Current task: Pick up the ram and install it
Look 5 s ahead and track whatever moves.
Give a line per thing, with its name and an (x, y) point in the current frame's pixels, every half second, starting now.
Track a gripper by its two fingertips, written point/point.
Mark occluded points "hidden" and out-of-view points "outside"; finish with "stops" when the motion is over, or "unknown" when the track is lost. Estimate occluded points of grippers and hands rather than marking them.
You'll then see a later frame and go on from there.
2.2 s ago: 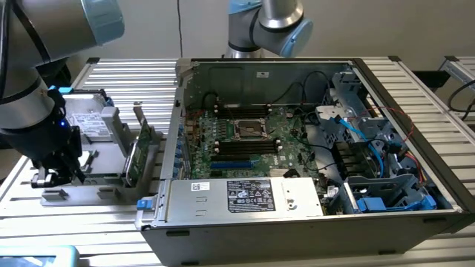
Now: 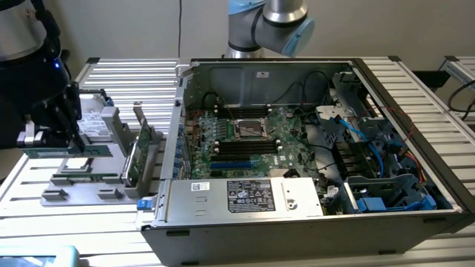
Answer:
green RAM module: (68, 151) (77, 146) (87, 141) (96, 135) (107, 131) (123, 130) (138, 130) (154, 129) (170, 128) (185, 128) (201, 128)
gripper: (78, 150)/(77, 151) (82, 141)/(81, 142) (91, 133)/(90, 134) (104, 129)/(104, 131) (120, 129)/(119, 130) (136, 128)/(135, 130) (151, 128)/(151, 129) (167, 127)/(167, 129) (182, 127)/(182, 128) (198, 126)/(198, 128) (213, 126)/(213, 127)

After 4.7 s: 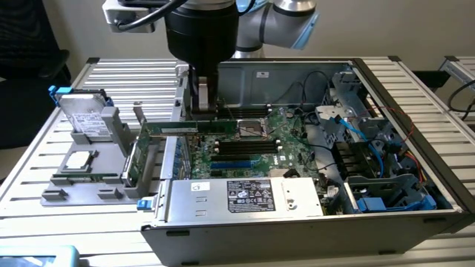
green RAM module: (191, 128) (207, 128) (223, 126) (235, 124) (246, 119) (250, 113) (252, 107) (252, 102) (252, 99) stops
gripper: (204, 126)/(204, 128) (219, 126)/(219, 127) (235, 125)/(235, 126) (249, 123)/(249, 124) (257, 118)/(257, 119) (261, 110)/(261, 112) (263, 104)/(264, 105) (262, 100)/(263, 101) (262, 97)/(262, 98) (261, 95)/(261, 96) (260, 94)/(260, 95)

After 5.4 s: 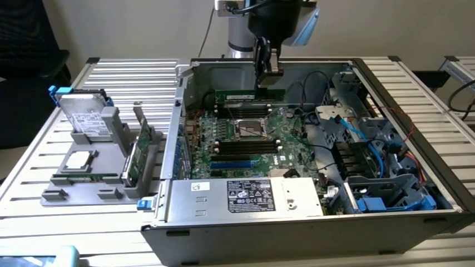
green RAM module: (250, 96) (250, 98) (250, 100) (250, 102) (250, 104) (250, 105) (251, 106) (251, 108) (250, 110) (250, 112) (249, 114)
gripper: (259, 94)/(260, 95) (259, 95)/(259, 96) (259, 98)/(259, 98) (259, 100)/(259, 101) (259, 102)/(259, 103) (260, 104)/(260, 105) (260, 105)/(260, 105) (259, 106)/(259, 107) (259, 109)/(259, 110) (258, 112)/(259, 113) (258, 113)/(258, 114)

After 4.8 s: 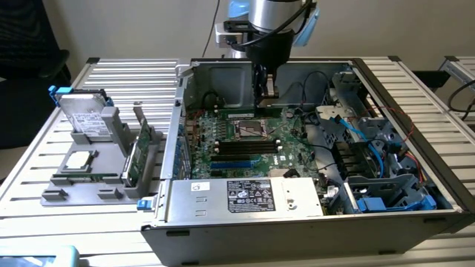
green RAM module: (249, 113) (249, 115) (249, 117) (249, 120) (249, 123) (249, 125) (249, 128) (249, 130) (249, 132) stops
gripper: (258, 113)/(258, 114) (258, 114)/(258, 115) (258, 116)/(258, 117) (258, 119)/(258, 120) (257, 122)/(258, 123) (257, 125)/(257, 126) (257, 128)/(257, 128) (256, 130)/(257, 130) (256, 131)/(256, 132) stops

